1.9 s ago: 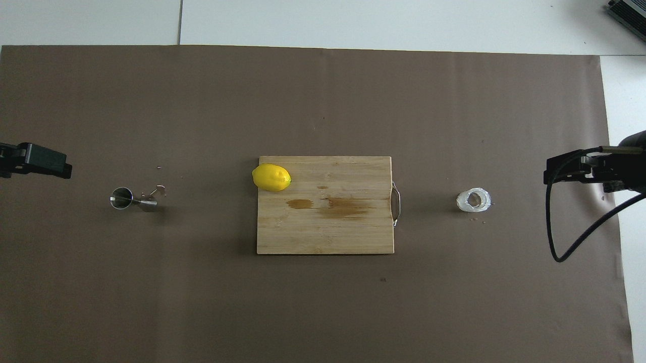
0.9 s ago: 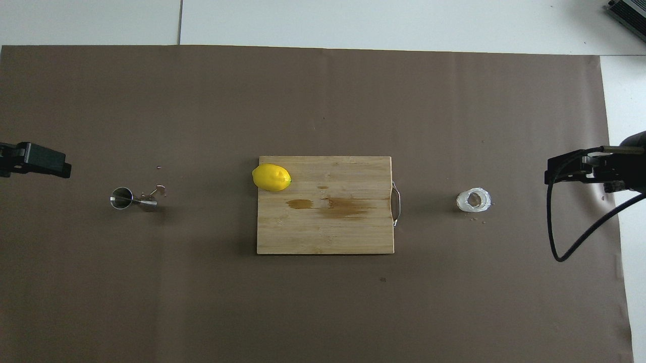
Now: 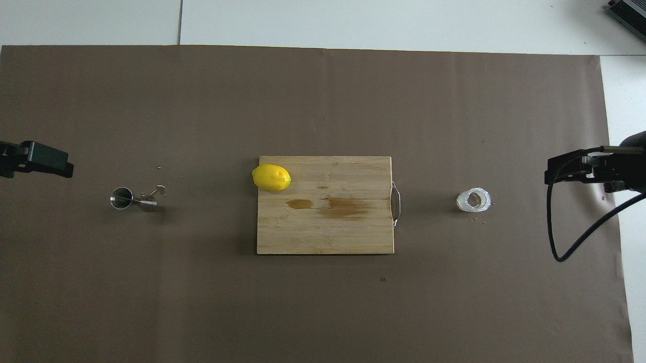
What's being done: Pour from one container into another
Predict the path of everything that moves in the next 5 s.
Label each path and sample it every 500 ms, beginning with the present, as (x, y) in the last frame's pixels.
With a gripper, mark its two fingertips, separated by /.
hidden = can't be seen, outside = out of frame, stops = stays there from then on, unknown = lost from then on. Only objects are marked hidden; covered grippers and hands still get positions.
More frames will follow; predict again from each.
robot's left gripper: (66, 170)/(9, 171) (80, 162)/(29, 180) (86, 160)/(47, 191) (102, 161)/(76, 196) (115, 164)/(96, 200) (125, 171)/(107, 207) (129, 177)/(111, 212) (130, 185)/(113, 216) (130, 190)/(117, 213) (130, 192)/(119, 211) (130, 185)/(120, 204)

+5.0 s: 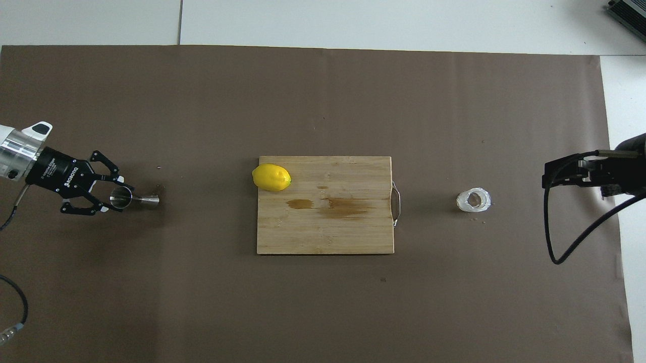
steel jigger: (133, 199) (169, 186) (240, 186) (298, 190) (328, 197) (340, 203) stops
robot's left gripper: (130, 184)/(120, 204) (164, 174)/(154, 194) (232, 170)/(221, 191) (302, 178)/(294, 197) (334, 187)/(327, 206) (340, 192)/(333, 210) (340, 180)/(327, 214) (332, 164)/(318, 201) (294, 156)/(273, 191) (236, 151)/(205, 184) (178, 152)/(138, 182)
robot's right gripper: (603, 188)/(547, 181) (602, 188)/(547, 181) (602, 188)/(547, 181) (602, 188)/(547, 181) (602, 188)/(547, 181) (602, 188)/(547, 181) (602, 188)/(547, 181) (602, 188)/(547, 181) (598, 188)/(542, 183) (591, 179)/(543, 196) (564, 178)/(537, 213)

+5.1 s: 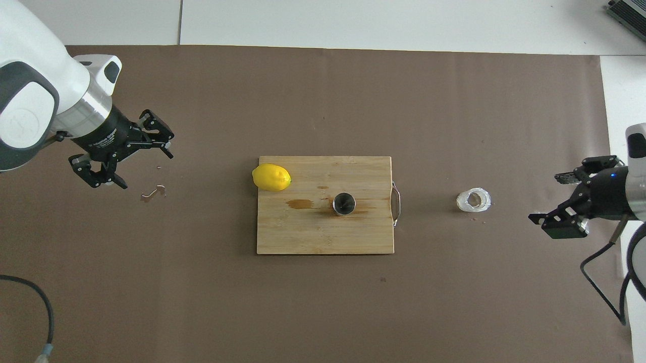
robot's left gripper: (168, 154)/(127, 182) (120, 165)/(72, 186) (107, 177)/(56, 191) (97, 195)/(42, 207) (69, 199)/(13, 207) (64, 197)/(9, 200) (65, 194)/(10, 195) (69, 188)/(13, 189) (63, 186)/(5, 186) stops
robot's right gripper: (558, 179)/(534, 216) (529, 182)/(523, 222) (504, 183)/(503, 220) (488, 191)/(488, 226) (474, 191)/(474, 224) (467, 189)/(466, 223) (465, 189)/(465, 222) (463, 189)/(465, 223) (461, 191)/(464, 223) (459, 195)/(461, 214) (463, 183)/(462, 203)

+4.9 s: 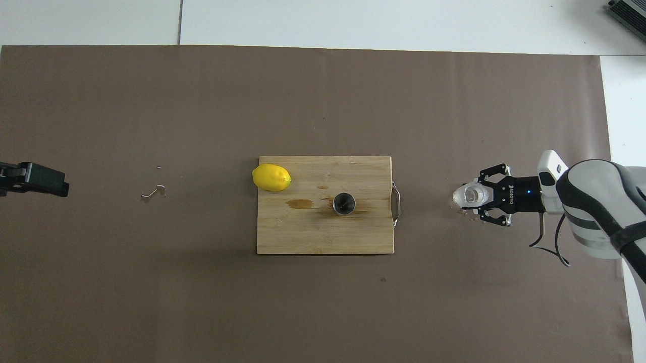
small clear glass: (470, 196) (463, 188) (446, 183) (401, 175) (376, 174) (368, 176) (365, 177) hidden (369, 186) (369, 187) (369, 191)
robot's right gripper: (462, 187)/(463, 206) (456, 178)/(453, 198) (421, 169)/(417, 189) (396, 165)/(391, 185) (379, 167)/(372, 188) (375, 165)/(369, 187) (371, 166)/(367, 188) (370, 165)/(366, 187) (368, 171)/(366, 193) (370, 174)/(369, 195) (372, 177)/(371, 197)

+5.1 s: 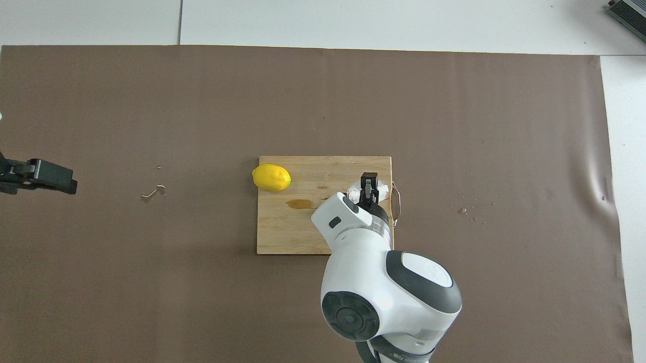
robot's left gripper: (69, 186)/(13, 188) (70, 186)/(13, 187) (70, 186)/(14, 187) (70, 186)/(14, 187) (70, 185)/(14, 186) (71, 184)/(15, 185) (76, 185)/(21, 186) (79, 183)/(24, 183) (77, 178)/(22, 178) stops

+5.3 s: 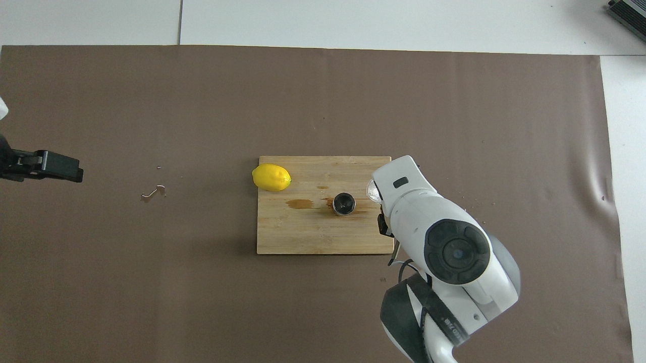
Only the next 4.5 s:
small clear glass: (381, 190) (411, 186) (441, 190) (450, 194) (460, 203) (466, 208) stops
robot's right gripper: (392, 177)/(385, 198) (416, 175)/(411, 197) (443, 181)/(440, 201) (453, 190)/(451, 209) (458, 196)/(456, 215) (459, 199)/(459, 217) (470, 194)/(468, 228) (488, 179)/(479, 213) (514, 159)/(495, 190) (546, 133)/(508, 154)

